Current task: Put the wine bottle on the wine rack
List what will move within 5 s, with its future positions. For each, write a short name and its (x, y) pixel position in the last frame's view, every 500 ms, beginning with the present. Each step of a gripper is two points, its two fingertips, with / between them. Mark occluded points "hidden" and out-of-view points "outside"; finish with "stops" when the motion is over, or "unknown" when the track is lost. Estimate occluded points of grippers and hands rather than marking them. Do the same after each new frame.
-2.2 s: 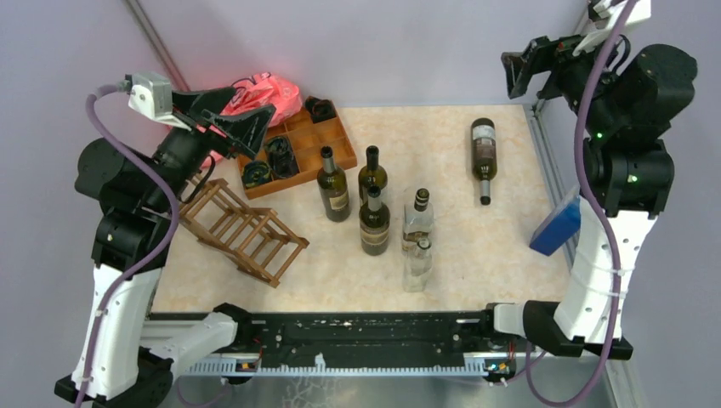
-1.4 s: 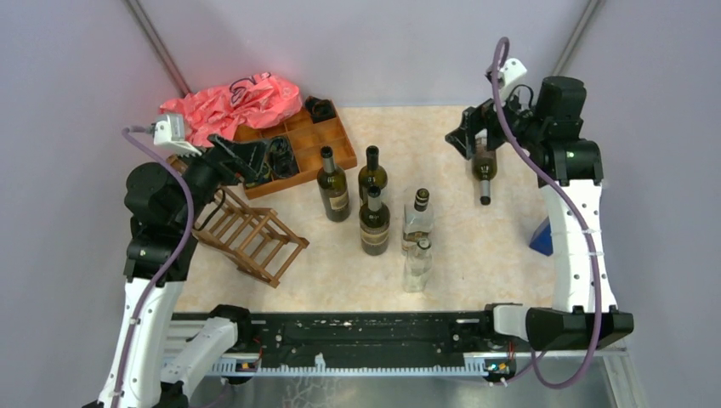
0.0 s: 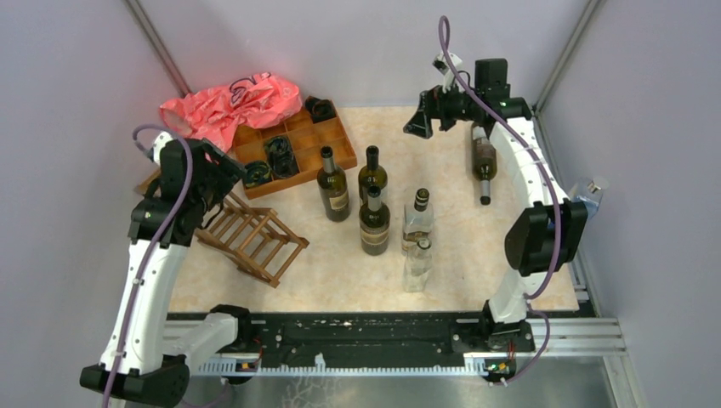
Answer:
wooden wine rack: (228, 223) (228, 223) (228, 223) (228, 223) (223, 220) (218, 216) (213, 213) (210, 212) (210, 212) (210, 212) (204, 209)
robot's left gripper: (220, 187)/(240, 164) (223, 206)/(243, 184) (226, 211)/(246, 190) (231, 206)/(243, 193) (237, 200)/(242, 196) (236, 198)/(239, 197) (231, 196)/(234, 196) (208, 192)/(234, 189) (195, 172)/(225, 166) (207, 160)/(230, 157) (219, 150)/(228, 151)

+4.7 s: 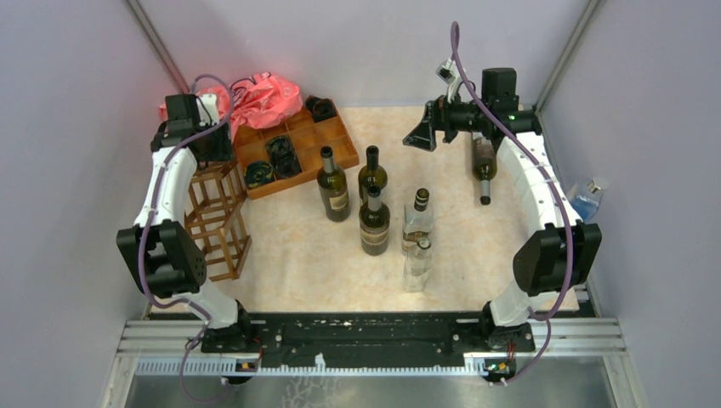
wooden wine rack: (210, 212) (199, 206) (191, 203) (187, 201) stops
dark green wine bottle: (332, 188) (332, 188) (332, 188) (332, 188) (332, 188) (332, 188) (332, 188) (332, 188) (328, 189) (303, 198) (274, 210)
robot's left gripper: (210, 156)/(231, 155) (224, 149)/(228, 150) (222, 152)/(235, 155) (194, 130)/(229, 128) (243, 131)/(260, 128) (303, 145)/(328, 152) (308, 161)/(332, 174) (325, 157)/(343, 170) (336, 159)/(343, 164) (317, 163)/(323, 172) (295, 186)/(300, 197)
robot's right gripper: (403, 142)/(419, 127) (403, 142)/(419, 127) (403, 142)/(419, 128) (404, 143)/(420, 127) (411, 152)/(425, 124) (412, 163)/(425, 135) stops

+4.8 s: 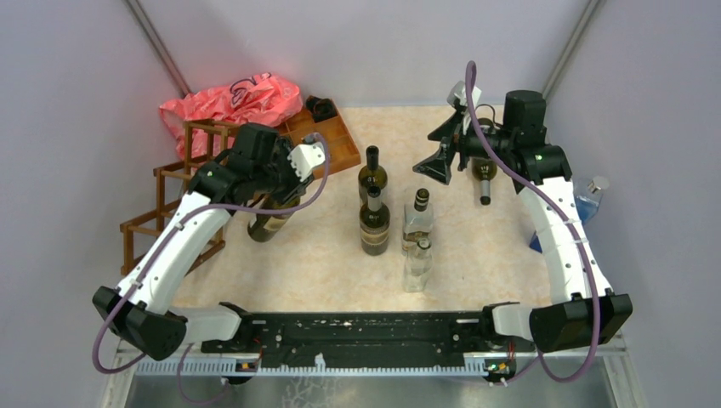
dark green wine bottle: (279, 208) (263, 213) (249, 219) (243, 224) (240, 226) (236, 228) (231, 232) (227, 238) (224, 244) (225, 247) (225, 250)
robot's left gripper: (299, 182)/(305, 192) (289, 191)/(293, 202) (280, 197)/(284, 208) (277, 208)/(281, 219) (278, 211)/(280, 222) (274, 218)/(276, 230) (271, 229)/(271, 240) (269, 236)/(269, 247) (263, 245)/(262, 256) (262, 248)/(260, 259) (258, 254)/(256, 265)

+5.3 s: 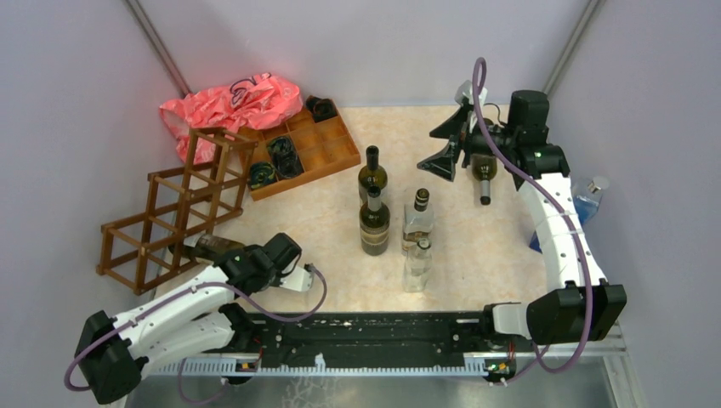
wooden wine rack: (180, 211) (190, 204) (195, 204) stops
dark green wine bottle: (223, 252) (237, 242) (241, 241) (250, 240) (263, 238) (300, 243) (327, 250) (337, 254) stops
robot's left gripper: (257, 255)/(255, 266) (277, 237)/(276, 248) (283, 238)/(282, 249) (289, 232)/(290, 244) (301, 224)/(302, 236) (332, 243)/(332, 255) (350, 240)/(351, 253) (348, 240)/(350, 253) (348, 233)/(352, 263) (350, 226)/(355, 258) (345, 197)/(359, 233)

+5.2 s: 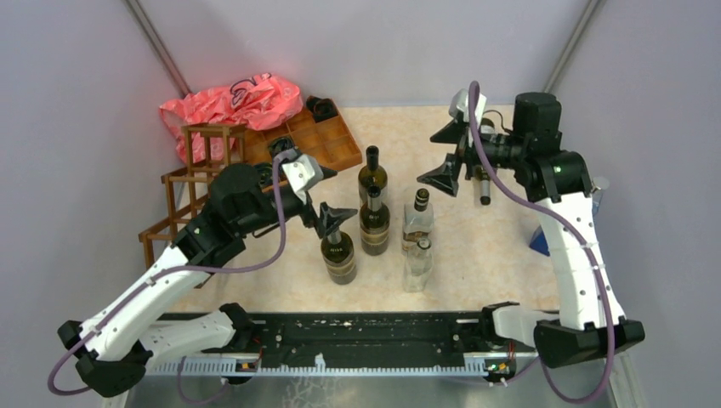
clear glass bottle: (418, 267) (418, 267) (418, 267) (418, 267) (418, 267) (418, 267) (432, 262) (460, 217) (462, 162) (459, 146) (458, 145)
robot's left gripper: (338, 174)/(357, 210) (315, 135)/(346, 161) (306, 127)/(339, 146) (305, 125)/(338, 143) (297, 124)/(330, 142) (301, 125)/(334, 142) (304, 125)/(337, 143) (310, 123)/(344, 142) (312, 122)/(345, 141) (317, 122)/(350, 141) (320, 123)/(353, 143)
robot's right gripper: (417, 177)/(429, 140) (422, 200)/(434, 159) (426, 224)/(431, 180) (417, 265)/(409, 222) (419, 264)/(413, 226) (420, 261)/(417, 234) (434, 249)/(433, 238) (470, 202)/(473, 194) (466, 132)/(472, 126) (459, 124)/(469, 117) (456, 125)/(478, 107)

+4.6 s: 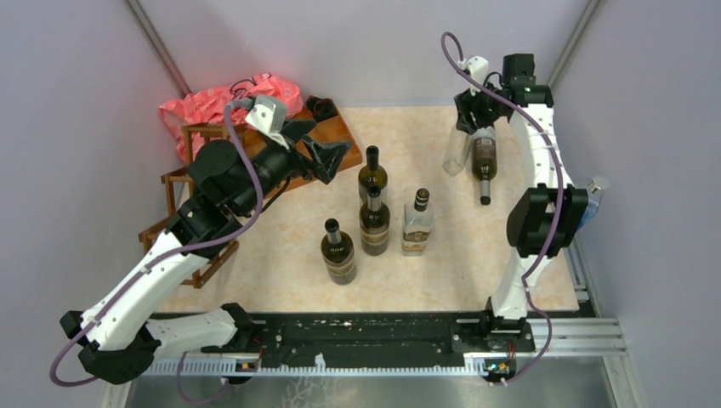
dark green wine bottle: (373, 184) (373, 184) (373, 184) (373, 184) (373, 184) (375, 184) (380, 185) (384, 188) (388, 190) (391, 175) (391, 156)
square clear bottle with gold label: (417, 225) (417, 225) (417, 225) (417, 225) (417, 225) (417, 225) (418, 217) (422, 199) (423, 183) (426, 165) (429, 151)
robot's left gripper: (317, 122)/(350, 141) (321, 124)/(354, 144) (340, 130)/(366, 144) (346, 144)/(365, 164) (362, 157)/(374, 177) (377, 165)/(378, 169) (381, 161)/(383, 167) (384, 153)/(387, 165) (394, 162)/(395, 170) (399, 140)/(401, 147) (391, 118)/(395, 124)
robot's right gripper: (456, 127)/(471, 116) (457, 121)/(481, 101) (434, 169)/(443, 133) (424, 216)/(422, 180) (412, 219)/(411, 192) (410, 205)/(410, 197) (410, 195)/(411, 186) (417, 172)/(420, 164) (417, 157)/(421, 150) (423, 136)/(428, 130) (424, 123)/(430, 117)

